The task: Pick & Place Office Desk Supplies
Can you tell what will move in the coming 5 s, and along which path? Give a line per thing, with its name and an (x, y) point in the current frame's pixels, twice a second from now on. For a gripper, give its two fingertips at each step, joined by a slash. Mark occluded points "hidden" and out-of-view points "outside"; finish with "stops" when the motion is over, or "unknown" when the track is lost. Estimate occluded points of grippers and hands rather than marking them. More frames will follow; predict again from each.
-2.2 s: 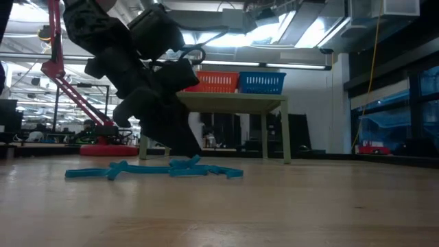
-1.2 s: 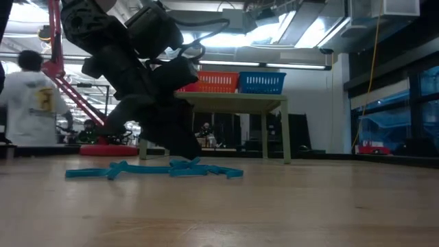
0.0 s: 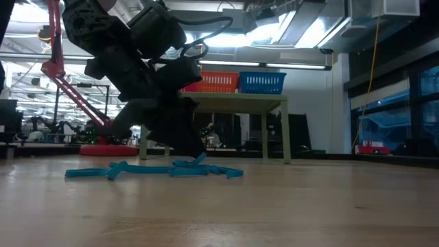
blue rubber band: (190, 161) (233, 128) (225, 79) (221, 49) hidden hidden hidden hidden hidden hidden hidden
robot's left gripper: (204, 153)/(201, 155) (237, 115)/(237, 115) (261, 44)/(261, 44) (220, 52)/(220, 52) (216, 69)/(217, 69) (212, 41)/(214, 35) (128, 80)/(112, 69) (126, 138)/(107, 140) (121, 162)/(99, 167) (131, 159)/(111, 164) (144, 152)/(126, 158)

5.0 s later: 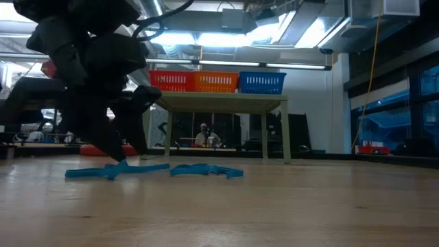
blue rubber band: (139, 168) (141, 169) (141, 169) (144, 169) (250, 57) (265, 15) hidden hidden hidden hidden hidden
robot's left gripper: (144, 152)/(126, 158) (130, 171)/(115, 174) (135, 178)/(126, 179) (156, 169)/(156, 169) (254, 62)/(254, 62) (254, 21)/(254, 21) (218, 68)/(218, 68) (214, 86)/(214, 86) (211, 69)/(214, 68) (196, 15)/(193, 4) (150, 60)/(134, 50)

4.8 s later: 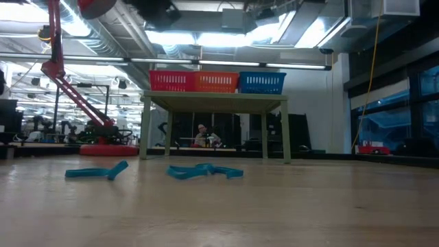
blue rubber band: (97, 172) (97, 172) (97, 172) (95, 173) (105, 159) (151, 96) (204, 29) (223, 46) hidden hidden hidden
robot's left gripper: (163, 34)/(151, 22) (140, 97)/(121, 88) (143, 142)/(123, 137) (152, 165)/(136, 161) (144, 172)/(130, 170) (142, 168)/(141, 168) (221, 22)/(221, 22) (224, 33)/(224, 33) (221, 71)/(221, 71) (219, 72)/(220, 72) (217, 40)/(222, 37)

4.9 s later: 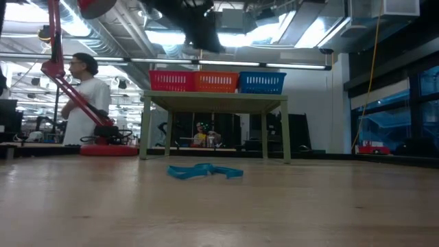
blue rubber band: (187, 172) (187, 172) (187, 172) (187, 172) (187, 173) (188, 173) (191, 174) (193, 174) (212, 78) hidden hidden
robot's left gripper: (213, 54)/(219, 53) (208, 8)/outside (196, 86)/(189, 78) (212, 135)/(201, 135) (213, 161)/(204, 165) (200, 167)/(186, 171) (202, 173)/(194, 175) (193, 185)/(193, 185) (231, 66)/(231, 66) (233, 2)/(233, 2) (223, 49)/(223, 49)

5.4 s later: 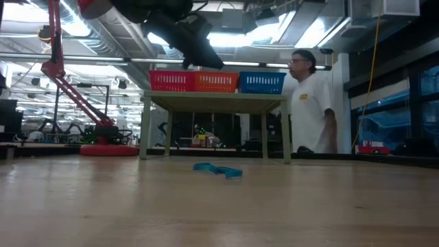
blue rubber band: (205, 167) (205, 167) (205, 167) (205, 167) (206, 168) (207, 168) (204, 168) (200, 168) (197, 145) (199, 47) (204, 53)
robot's left gripper: (218, 65)/(220, 64) (221, 35)/(221, 28) (179, 87)/(172, 82) (197, 135)/(191, 135) (204, 166)/(200, 168) (205, 133)/(201, 133) (208, 156)/(204, 158) (200, 184)/(198, 186) (186, 151)/(186, 151) (210, 34)/(210, 34) (212, 44)/(212, 44)

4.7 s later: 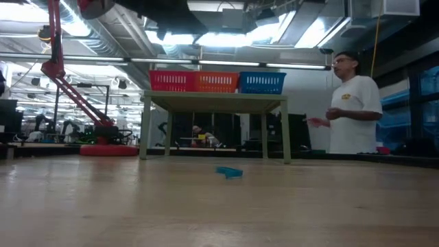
blue rubber band: (196, 40) (209, 62) hidden hidden hidden hidden hidden hidden hidden hidden hidden
blue rubber band: (230, 172) (230, 172) (230, 172) (230, 172) (230, 172) (230, 172) (235, 172) (236, 172) (239, 151) (243, 125) (247, 99)
robot's left gripper: (204, 31)/(204, 31) (216, 56)/(216, 56) (214, 55)/(217, 51) (223, 21)/(221, 10) (213, 103)/(199, 99) (224, 156)/(210, 158) (232, 169)/(220, 173) (238, 165)/(230, 168) (236, 181)/(227, 185) (231, 192)/(230, 193) (260, 109)/(260, 109)

